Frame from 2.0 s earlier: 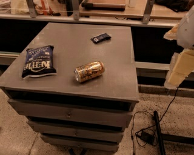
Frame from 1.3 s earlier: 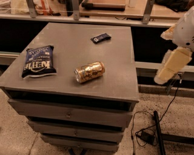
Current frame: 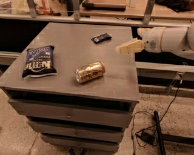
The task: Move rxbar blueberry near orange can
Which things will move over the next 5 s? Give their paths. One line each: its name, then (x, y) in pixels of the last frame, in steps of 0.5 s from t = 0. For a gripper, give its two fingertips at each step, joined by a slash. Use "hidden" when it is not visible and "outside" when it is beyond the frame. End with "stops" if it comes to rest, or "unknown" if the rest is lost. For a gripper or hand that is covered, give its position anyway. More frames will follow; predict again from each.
robot gripper: (117, 50)/(138, 31) (116, 46)/(139, 28) (114, 44)/(138, 27) (105, 41)/(129, 26) (98, 44)/(121, 29) (94, 43)/(116, 29) (92, 42)/(113, 30) (91, 42)/(112, 31) (92, 41)/(111, 31) (96, 37)/(105, 32) (100, 33)/(102, 31)

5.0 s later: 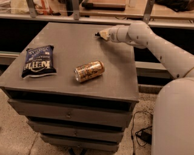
dark blue rxbar blueberry: (104, 35) (111, 34) (116, 37) (117, 41) (117, 49) (115, 54) (112, 57) (112, 58) (113, 64) (113, 70) (113, 70)
robot gripper: (100, 33)/(102, 31) (108, 30)/(109, 28) (113, 31)/(115, 29) (116, 35)/(117, 33) (116, 42)/(117, 40) (115, 48)/(117, 45) (113, 50)/(114, 48) (111, 51)/(113, 48) (114, 53)/(117, 43) (119, 55)/(125, 37) (122, 54)/(133, 35)

